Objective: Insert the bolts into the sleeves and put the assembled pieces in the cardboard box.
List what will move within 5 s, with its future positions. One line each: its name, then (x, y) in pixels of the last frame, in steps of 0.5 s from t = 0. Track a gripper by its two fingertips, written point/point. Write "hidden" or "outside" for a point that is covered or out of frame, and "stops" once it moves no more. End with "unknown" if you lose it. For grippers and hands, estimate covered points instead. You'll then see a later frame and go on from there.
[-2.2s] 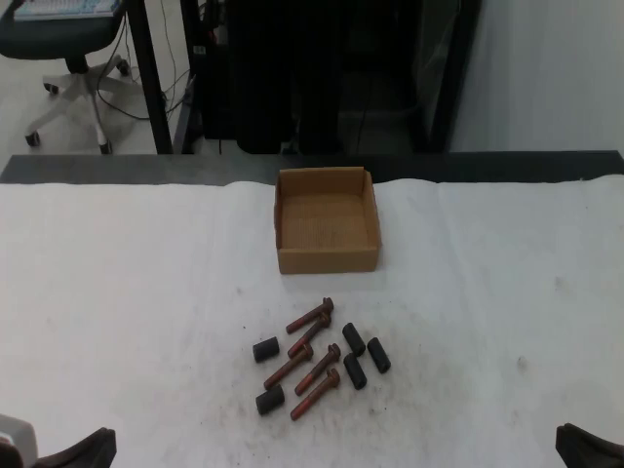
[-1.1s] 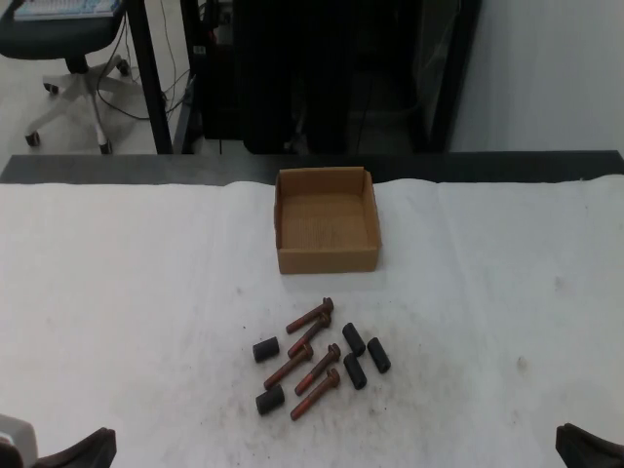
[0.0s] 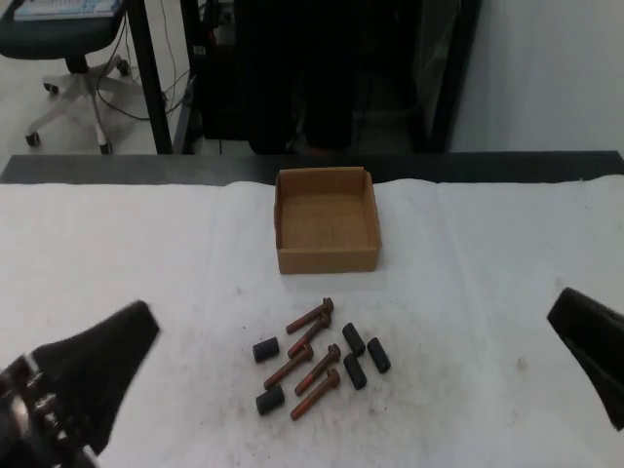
rusty bolt: (310, 316) (310, 316) (310, 316) (310, 316) (310, 316) (310, 316) (310, 316) (310, 315) (310, 313) (286, 253) (245, 154)
left gripper: (141, 307)/(154, 326) (241, 267)/(248, 297) (273, 247)/(299, 262) (294, 323)/(329, 347) (296, 306)/(330, 328) (298, 302)/(331, 324) (296, 317)/(327, 340) (299, 318)/(327, 341) (305, 311)/(322, 326) (284, 242)/(295, 253) (246, 132)/(255, 143)
right gripper: (566, 292)/(553, 315) (509, 252)/(524, 297) (494, 234)/(499, 252) (530, 213)/(535, 241) (530, 214)/(535, 242) (530, 215)/(535, 243) (530, 216)/(535, 244) (530, 216)/(535, 244) (530, 218)/(535, 244) (512, 224)/(515, 246) (481, 232)/(482, 249)

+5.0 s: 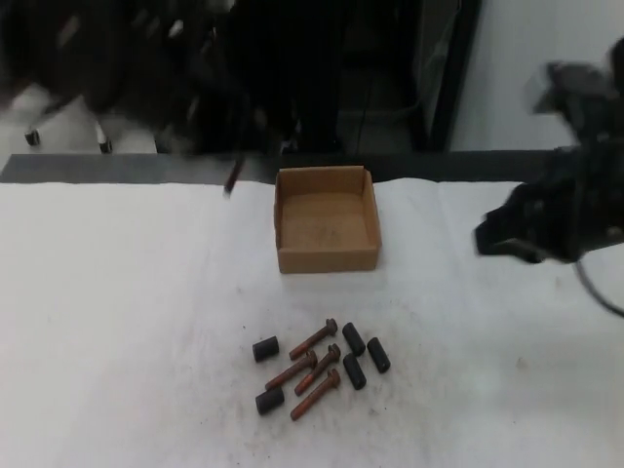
rusty bolt: (245, 154) (196, 289) (184, 308) (183, 307) (183, 307) (205, 227) (252, 167) (285, 137) (295, 145) (310, 155) (317, 162)
black sleeve: (378, 355) (378, 355) (378, 355) (378, 355) (376, 356) (367, 268) (343, 258) (328, 262) (330, 249) (332, 240) (330, 249)
left gripper: (246, 132)/(255, 143) (201, 254)/(209, 270) (189, 271)/(197, 287) (188, 270)/(196, 287) (188, 270)/(196, 287) (206, 187)/(217, 206) (252, 130)/(262, 146) (285, 104)/(294, 119) (295, 112)/(304, 127) (310, 122)/(318, 137) (318, 130)/(327, 145)
right gripper: (481, 232)/(482, 249) (380, 306)/(393, 322) (362, 330)/(379, 346) (358, 346)/(379, 359) (363, 353)/(379, 365) (362, 262)/(368, 276) (340, 248)/(339, 268) (324, 251)/(320, 275) (326, 238)/(322, 263) (329, 231)/(324, 255) (327, 239)/(323, 264)

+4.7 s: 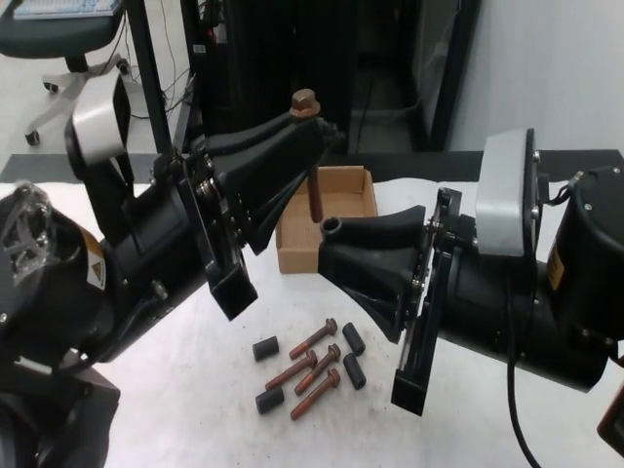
rusty bolt: (311, 155) (321, 167) (324, 176) (328, 190) (326, 223) (329, 232) (354, 209) (369, 166) (328, 202) (327, 230) (327, 230)
black sleeve: (331, 242) (330, 254) (330, 247) (330, 250) hidden (331, 223) (352, 194) (365, 153) (325, 193) (326, 227) (326, 227)
left gripper: (312, 125)/(321, 139) (323, 134)/(331, 148) (326, 145)/(335, 160) (329, 161)/(339, 175) (330, 184)/(349, 210) (312, 173)/(332, 203) (231, 77)/(250, 98) (207, 175)/(218, 189) (211, 293)/(206, 325) (221, 299)/(202, 345) (263, 309)/(266, 343)
right gripper: (328, 232)/(324, 256) (327, 244)/(322, 269) (327, 238)/(322, 262) (326, 240)/(321, 265) (325, 238)/(320, 263) (323, 217)/(317, 242) (345, 183)/(341, 202) (358, 147)/(356, 159) (327, 188)/(321, 196) (344, 191)/(329, 197) (450, 248)/(442, 262)

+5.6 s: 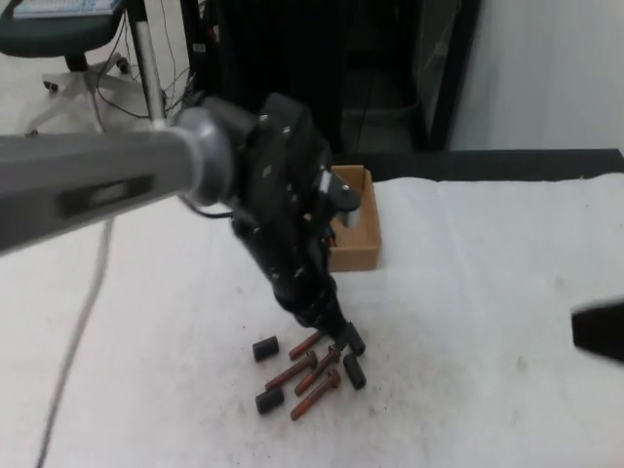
rusty bolt: (314, 338) (314, 338) (314, 338) (314, 338) (314, 338) (314, 338) (316, 326) (320, 307) (324, 287) (303, 218) (216, 309)
left gripper: (312, 321)/(343, 340) (312, 321)/(344, 340) (313, 322)/(346, 339) (312, 324)/(345, 342) (311, 327)/(342, 346) (310, 330)/(339, 350) (313, 319)/(339, 337) (319, 298)/(340, 313) (326, 277)/(341, 289) (307, 197)/(318, 212) (211, 281)/(223, 299)
right gripper: (577, 317)/(577, 339) (582, 346)/(582, 370) (586, 375)/(587, 400) (588, 386)/(588, 412) (587, 385)/(588, 411) (586, 384)/(587, 410) (584, 380)/(585, 406) (581, 375)/(581, 401) (578, 370)/(578, 396) (506, 347)/(507, 367) (394, 310)/(408, 332)

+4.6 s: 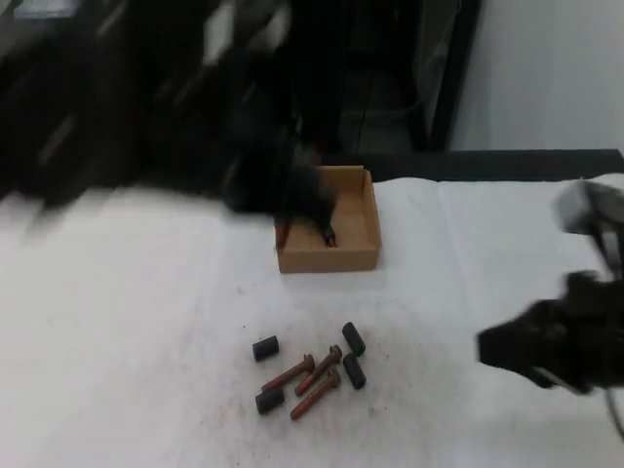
rusty bolt: (295, 198) (196, 336) (198, 357) (200, 366) (201, 368) (200, 362) (231, 317) (311, 222) (393, 128) (392, 139) (391, 150)
black sleeve: (354, 338) (354, 338) (354, 338) (354, 338) (354, 338) (350, 333) (353, 292) (369, 246) (386, 243) (386, 237) (386, 230)
left gripper: (299, 174)/(310, 189) (189, 308)/(202, 327) (194, 329)/(207, 347) (197, 338)/(209, 356) (198, 341)/(210, 359) (198, 336)/(209, 353) (227, 286)/(239, 305) (308, 185)/(319, 205) (400, 86)/(405, 105) (399, 97)/(404, 116) (398, 107)/(403, 126)
right gripper: (483, 339)/(484, 358) (372, 303)/(389, 326) (340, 273)/(360, 300) (323, 319)/(348, 338) (327, 341)/(355, 350) (338, 333)/(355, 342) (345, 289)/(354, 306) (366, 244)/(364, 267) (382, 238)/(376, 263) (382, 230)/(376, 257) (382, 223)/(376, 252)

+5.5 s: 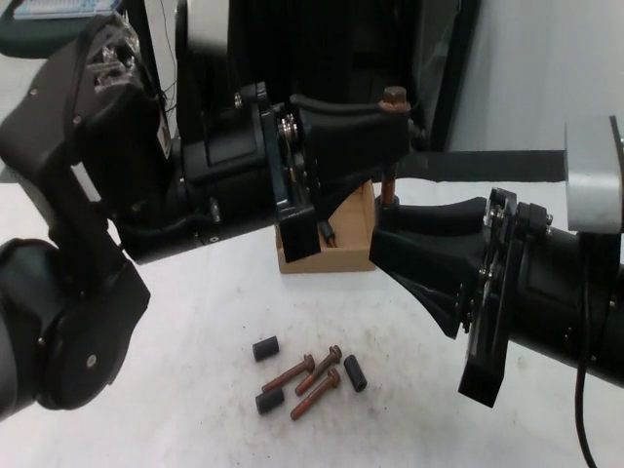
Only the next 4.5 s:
rusty bolt: (390, 161) (388, 224) (398, 215) (378, 208) (350, 207) (321, 210) (289, 231) (289, 231) hidden hidden
black sleeve: (386, 224) (387, 224) (398, 205) (378, 199) (349, 197) (319, 201) (288, 228) (288, 228) hidden hidden
left gripper: (398, 118)/(403, 137) (395, 130)/(415, 162) (279, 29)/(298, 52) (240, 108)/(256, 132) (227, 238)/(240, 267) (220, 337)/(229, 374) (232, 304)/(232, 366) (292, 334)/(290, 368) (294, 370)/(322, 396) (275, 380)/(307, 408)
right gripper: (382, 215)/(375, 246) (382, 215)/(375, 245) (392, 194)/(386, 220) (375, 189)/(367, 208) (350, 189)/(341, 202) (338, 168)/(327, 177) (382, 62)/(365, 78) (467, 254)/(470, 269) (504, 365)/(506, 386) (504, 367)/(507, 388)

